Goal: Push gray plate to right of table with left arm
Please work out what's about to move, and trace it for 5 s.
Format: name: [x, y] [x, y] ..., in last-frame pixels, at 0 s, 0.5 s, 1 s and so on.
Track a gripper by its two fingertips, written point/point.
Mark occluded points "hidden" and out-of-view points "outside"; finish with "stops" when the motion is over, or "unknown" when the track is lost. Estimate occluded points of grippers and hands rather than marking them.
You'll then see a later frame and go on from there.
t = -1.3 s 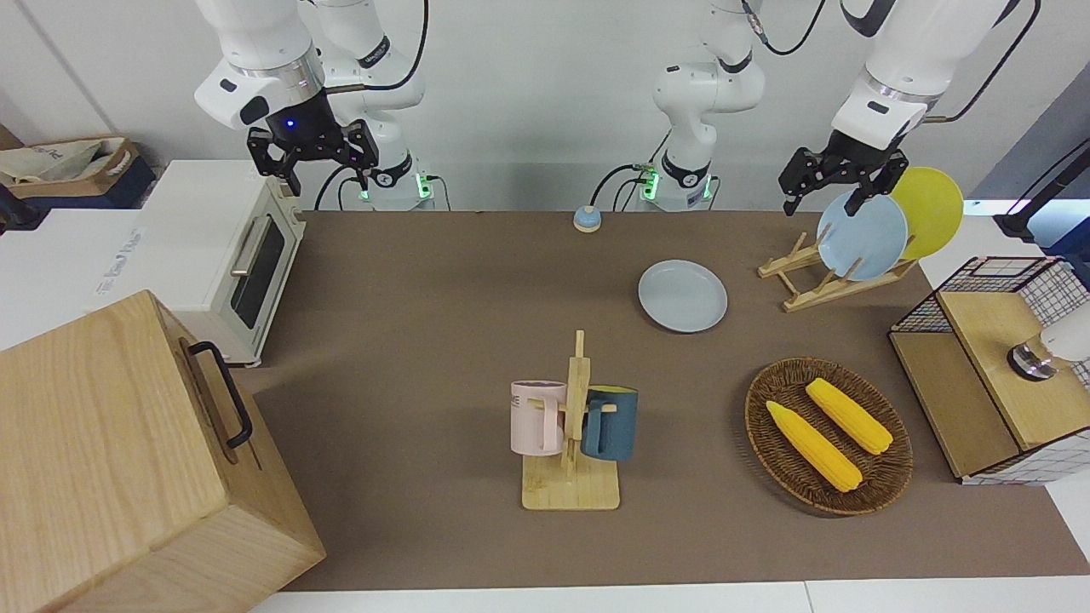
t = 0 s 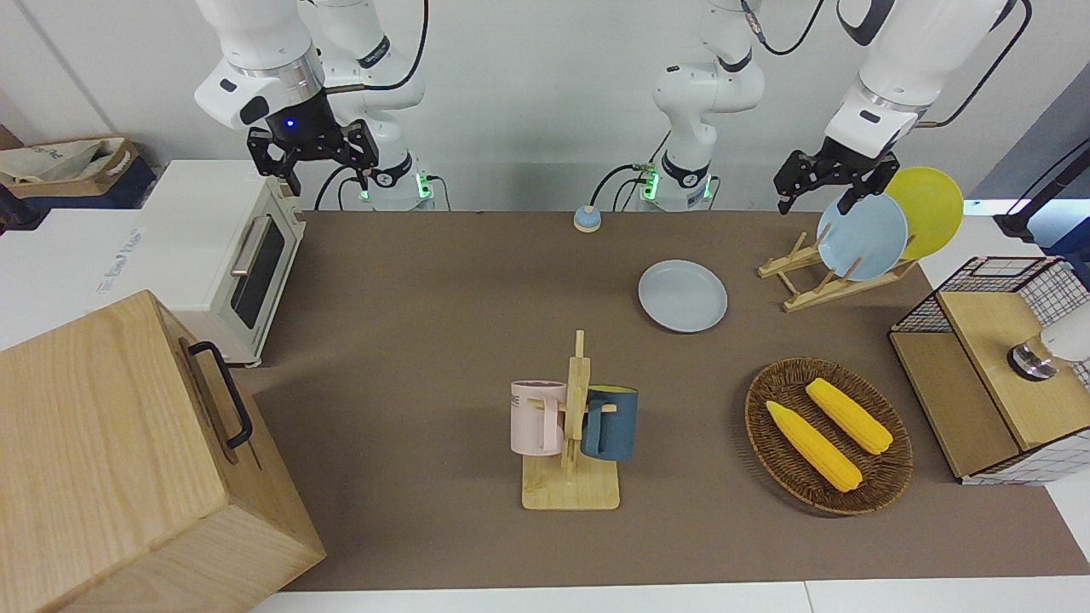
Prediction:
gray plate: [683, 296] [683, 296] [683, 296] [683, 297] [684, 299] [684, 301] [664, 303] [624, 307] [540, 311] [486, 310] [461, 311]
right gripper: [783, 213]/[843, 215] [746, 250]/[798, 251] [717, 281]/[763, 281] [714, 294]/[754, 294] [718, 297]/[744, 297] [722, 301]/[734, 301] [703, 304]/[708, 304] [664, 304]/[669, 304] [580, 304]/[585, 304] [526, 302]/[532, 302] [502, 301]/[507, 301]

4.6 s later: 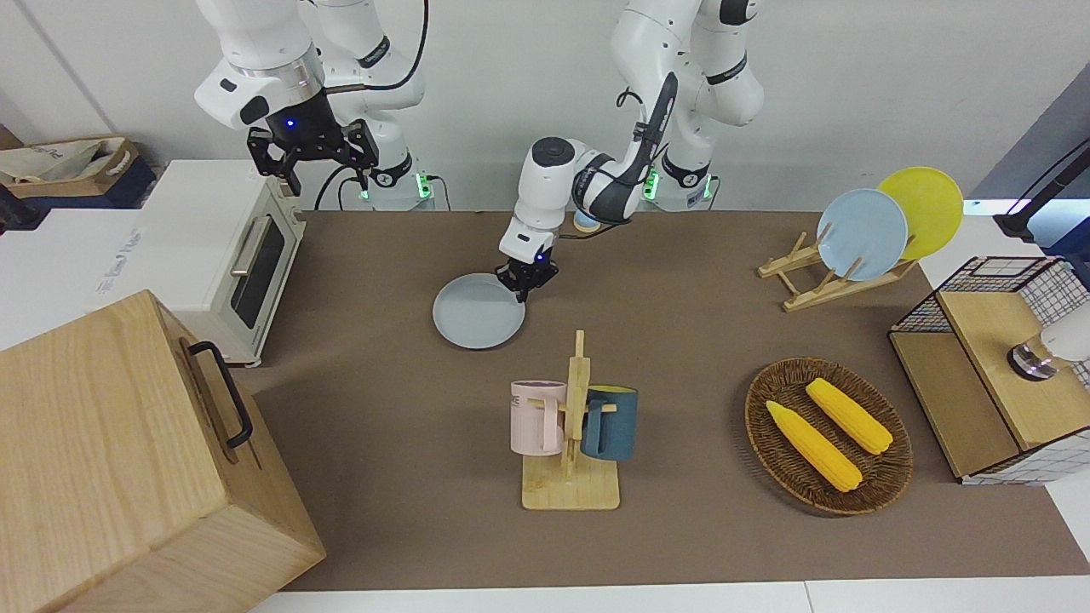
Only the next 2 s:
gray plate: [479, 310] [456, 311] stops
right gripper: [519, 301]/[525, 301] [497, 301]/[502, 301] [486, 300]/[516, 295] [521, 279]/[565, 274] [572, 255]/[623, 252]

